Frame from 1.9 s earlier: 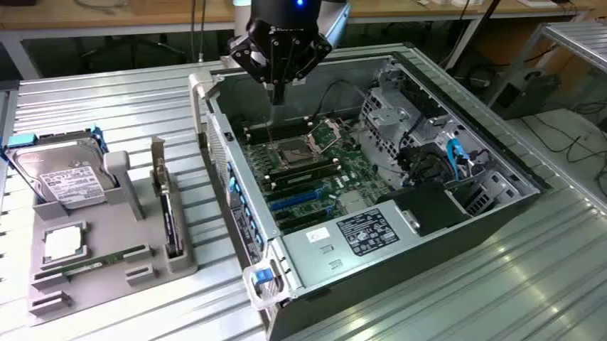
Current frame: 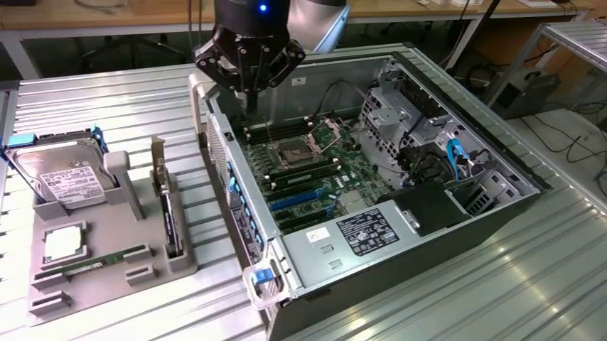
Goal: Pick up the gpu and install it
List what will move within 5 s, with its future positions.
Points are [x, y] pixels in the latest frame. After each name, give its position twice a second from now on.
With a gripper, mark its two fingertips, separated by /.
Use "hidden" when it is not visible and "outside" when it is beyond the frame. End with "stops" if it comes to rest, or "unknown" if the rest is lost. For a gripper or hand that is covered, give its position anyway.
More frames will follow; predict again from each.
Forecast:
gripper: [250, 110]/[250, 111] [231, 116]/[231, 116] [213, 122]/[212, 122] [194, 130]/[193, 130] [171, 141]/[171, 141] [163, 145]/[162, 146] [163, 145]/[162, 146] [163, 145]/[162, 146] [168, 145]/[156, 147] [164, 149]/[141, 153] [159, 157]/[137, 161]

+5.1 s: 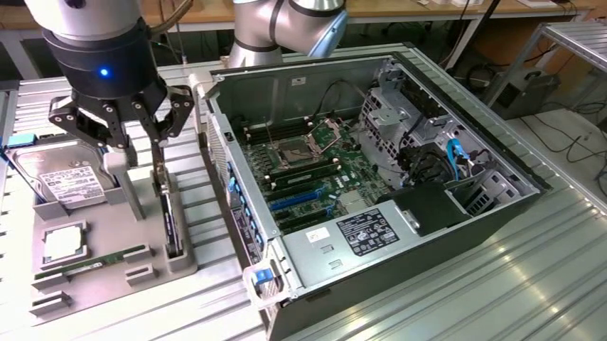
gripper: [160, 158]/[137, 162] [161, 164]/[139, 168] [164, 170]/[142, 174] [167, 179]/[146, 183] [174, 186]/[153, 190] [178, 191]/[158, 195] [180, 197]/[160, 201] [181, 202]/[162, 206] [180, 206]/[161, 210] stops

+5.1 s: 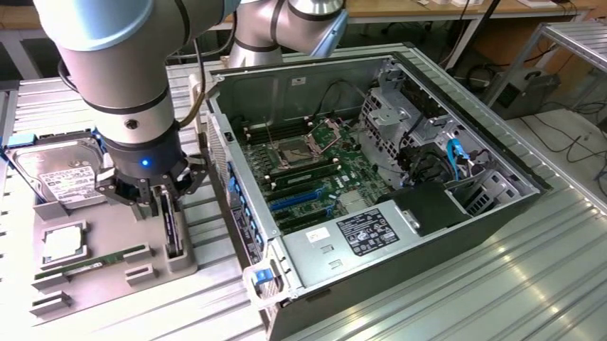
graphics card: [168, 206] [168, 206] [167, 206] [167, 205] [166, 205] [163, 196] [156, 183] [152, 169] [154, 156] [165, 147] [177, 138]
gripper: [177, 208]/[159, 212] [174, 210]/[162, 213] [174, 210]/[162, 213] [173, 210]/[162, 213] [173, 209]/[162, 212] [171, 202]/[159, 205] [166, 185]/[153, 188] [162, 173]/[148, 176] [158, 158]/[144, 161] [164, 146]/[148, 150] [179, 133]/[163, 136]

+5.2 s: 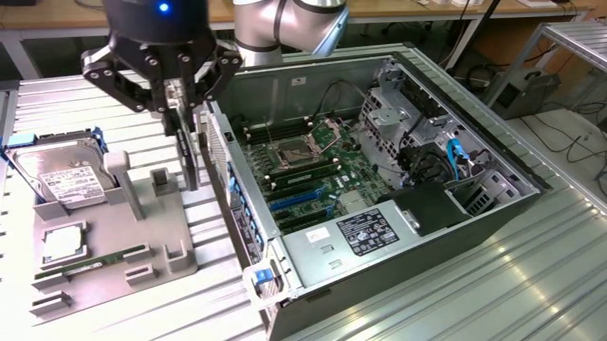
graphics card: [181, 134] [202, 132] [222, 129] [243, 126] [262, 125] [280, 122] [295, 120] [310, 119] [326, 121] [335, 120] [339, 118]
gripper: [187, 129]/[171, 132] [209, 122]/[194, 125] [228, 118]/[214, 120] [247, 114]/[233, 117] [265, 111]/[252, 113] [282, 110]/[269, 112] [299, 111]/[287, 113] [316, 114]/[305, 116] [332, 116]/[321, 118] [346, 115]/[336, 117] [347, 115]/[337, 117]

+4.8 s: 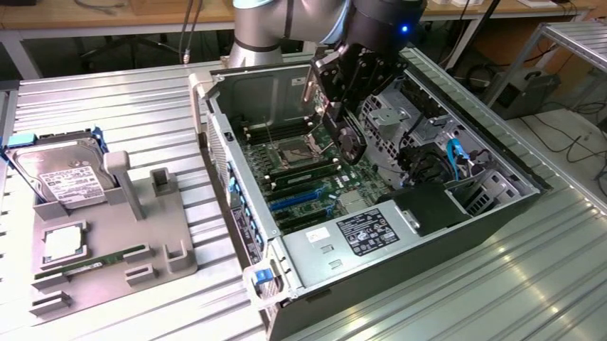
graphics card: [339, 118] [339, 118] [341, 118] [346, 118] [351, 117] [355, 117] [353, 117] [352, 118] stops
gripper: [347, 115]/[337, 117] [347, 115]/[337, 117] [347, 115]/[337, 117] [352, 116]/[342, 117] [360, 114]/[350, 116] [364, 113]/[356, 116] [364, 113]/[356, 117] stops

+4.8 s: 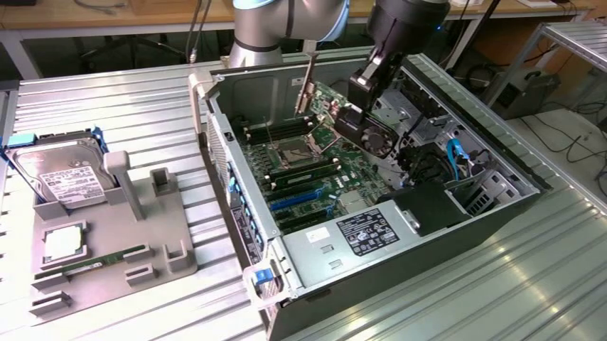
graphics card: [348, 119] [347, 120] [346, 122] [345, 124] [343, 126] [341, 128] [340, 130] [339, 133] [339, 135] [333, 139] [328, 143]
gripper: [361, 115]/[356, 120] [360, 116]/[356, 121] [359, 116]/[356, 123] [359, 117]/[357, 124] [358, 119]/[357, 126] [357, 120]/[358, 128] [357, 122]/[359, 130] [356, 123]/[360, 131] [356, 125]/[361, 133] [355, 128]/[361, 135] [344, 132]/[349, 139]

